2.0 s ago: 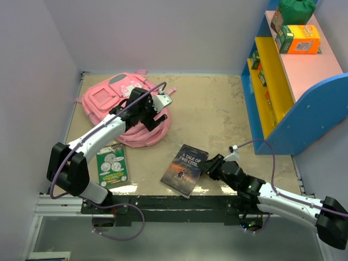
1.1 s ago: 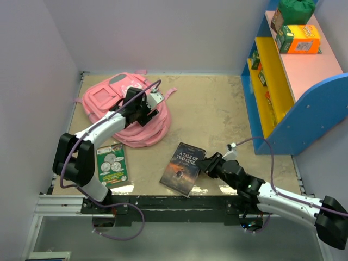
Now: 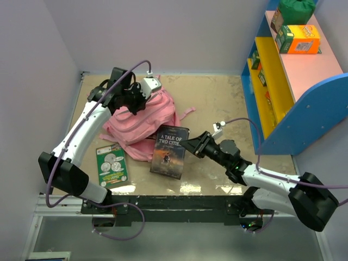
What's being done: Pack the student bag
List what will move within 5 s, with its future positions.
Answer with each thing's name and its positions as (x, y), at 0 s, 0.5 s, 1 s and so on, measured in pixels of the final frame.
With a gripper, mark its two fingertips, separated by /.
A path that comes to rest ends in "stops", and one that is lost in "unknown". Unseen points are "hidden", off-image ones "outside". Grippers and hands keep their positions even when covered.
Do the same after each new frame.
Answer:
pink backpack: (139, 121) (140, 124) (141, 126) (141, 126) (141, 126) (142, 124) (142, 116) stops
dark book, A Tale of Two Cities: (170, 152) (161, 141) (154, 135) (152, 136) (151, 136) (149, 131) (149, 123) stops
green book with coins on its cover: (112, 165) (112, 165) (112, 165) (112, 165) (112, 165) (112, 165) (112, 164) (116, 166) (121, 169) (150, 171) (174, 172)
robot's left gripper: (145, 106)/(145, 106) (145, 112)/(145, 112) (146, 115)/(146, 115) (145, 115)/(145, 115) (147, 116)/(147, 116) (150, 112)/(150, 112) (148, 99)/(148, 99) (146, 98)/(146, 98) (144, 100)/(144, 100) stops
robot's right gripper: (180, 142)/(181, 143) (171, 129)/(172, 131) (160, 124)/(165, 129) (168, 129)/(173, 132) (163, 144)/(163, 144) (165, 137)/(169, 138) (132, 166)/(142, 163) (117, 170)/(130, 164) (126, 168)/(126, 168) (177, 173)/(177, 173) (177, 168)/(195, 170)

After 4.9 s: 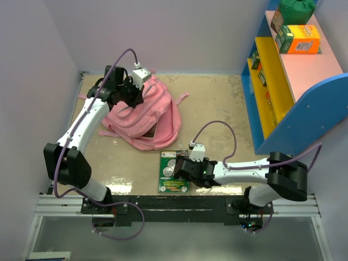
pink backpack: (140, 114) (140, 114) (140, 114) (140, 114) (139, 117) (139, 119) (139, 120) (141, 122) stops
dark book, A Tale of Two Cities: (147, 121) (147, 121) (147, 121) (147, 121) (148, 125) (148, 127) (149, 129) (150, 131) hidden hidden hidden
green book with coins on its cover: (174, 172) (174, 172) (164, 172) (174, 162) (177, 146) (167, 136) (156, 128) hidden hidden hidden hidden
robot's left gripper: (143, 100)/(143, 100) (143, 100)/(143, 100) (143, 101)/(143, 101) (143, 101)/(143, 101) (143, 103)/(143, 103) (144, 107)/(144, 107) (147, 109)/(147, 109) (150, 112)/(151, 113) (161, 120)/(163, 125) (172, 110)/(172, 111) (165, 99)/(168, 101)
robot's right gripper: (177, 171)/(195, 172) (176, 164)/(192, 165) (175, 165)/(176, 165) (185, 151)/(185, 151) (189, 134)/(190, 135) (176, 126)/(177, 126) (163, 114)/(163, 114) (167, 130)/(174, 132) (155, 164)/(168, 160) (145, 168)/(158, 164) (162, 154)/(167, 155)

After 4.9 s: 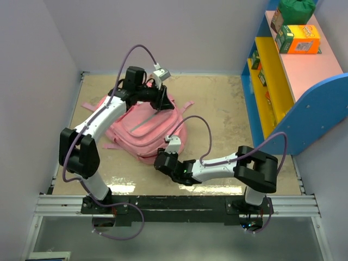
pink backpack: (143, 123) (142, 120) (141, 116) (141, 116) (141, 116) (141, 116) (142, 116) (142, 117) (145, 119) stops
robot's left gripper: (172, 105)/(174, 107) (138, 96)/(142, 100) (147, 115)/(149, 121) (147, 113)/(150, 119) (147, 114)/(150, 119) (147, 114)/(150, 119) (147, 116)/(149, 121) (146, 119)/(148, 125) (146, 124)/(148, 130) (164, 138)/(165, 145) (170, 135)/(172, 143)
robot's right gripper: (157, 158)/(164, 158) (179, 140)/(184, 142) (163, 158)/(173, 155) (152, 152)/(160, 149) (155, 149)/(162, 148) (157, 148)/(159, 148) (164, 150)/(164, 150) (168, 152)/(168, 152) (175, 149)/(175, 149) (174, 151)/(174, 151) (173, 152)/(173, 152)

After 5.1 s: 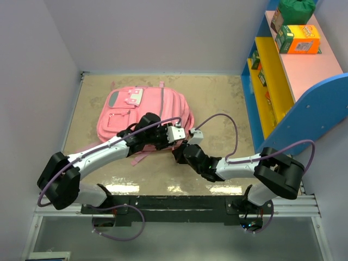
robot's left gripper: (170, 135)/(172, 143) (170, 127)/(173, 135) (171, 130)/(173, 139) (172, 132)/(172, 132) (169, 134)/(169, 134) (166, 139)/(166, 140) (173, 133)/(174, 138) (178, 132)/(180, 140) (178, 134)/(178, 134) (168, 146)/(168, 146) (174, 140)/(174, 140)
robot's right gripper: (173, 152)/(173, 152) (173, 153)/(173, 153) (173, 153)/(173, 153) (173, 153)/(173, 153) (182, 145)/(182, 145) (188, 148)/(188, 148) (186, 150)/(186, 150) (185, 149)/(185, 149) (185, 150)/(185, 150) (191, 144)/(191, 144) (178, 154)/(185, 153)

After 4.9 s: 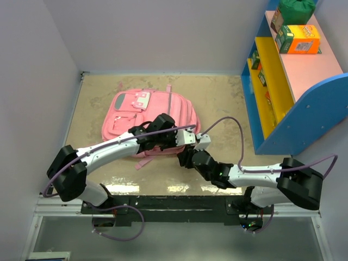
robot's left gripper: (173, 141)/(173, 141) (172, 141)/(172, 141) (172, 141)/(172, 141) (172, 138)/(172, 138) (171, 139)/(171, 139) (169, 140)/(169, 140) (171, 138)/(171, 138) (169, 139)/(171, 144) (171, 138)/(172, 141) (170, 132)/(170, 132) (165, 118)/(173, 136)
robot's right gripper: (178, 154)/(185, 153) (180, 151)/(188, 150) (177, 151)/(185, 150) (179, 154)/(188, 153) (172, 151)/(180, 149) (177, 146)/(178, 146) (180, 147)/(181, 147) (178, 150)/(183, 149) (179, 153)/(185, 152) stops

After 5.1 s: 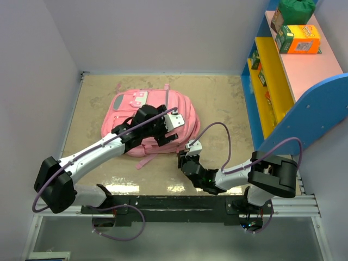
pink backpack: (150, 122) (150, 121) (150, 120) (150, 120) (150, 120) (150, 120) (149, 120) (148, 120) (141, 120) (122, 120) (129, 124)
robot's left gripper: (164, 117)/(171, 136) (166, 124)/(168, 129) (166, 124)/(167, 126) (166, 124)/(167, 126) (165, 125)/(166, 126) (165, 125)/(166, 126) (165, 126)/(165, 127) (161, 129)/(161, 130) (152, 130)/(152, 131) (133, 136)/(133, 137) (149, 144)/(149, 145)
robot's right gripper: (178, 153)/(184, 152) (177, 153)/(183, 152) (177, 153)/(183, 152) (173, 151)/(181, 149) (174, 147)/(179, 146) (177, 146)/(177, 146) (183, 145)/(183, 145) (188, 140)/(188, 140) (185, 138)/(185, 138) (180, 129)/(181, 129) (173, 119)/(178, 118)

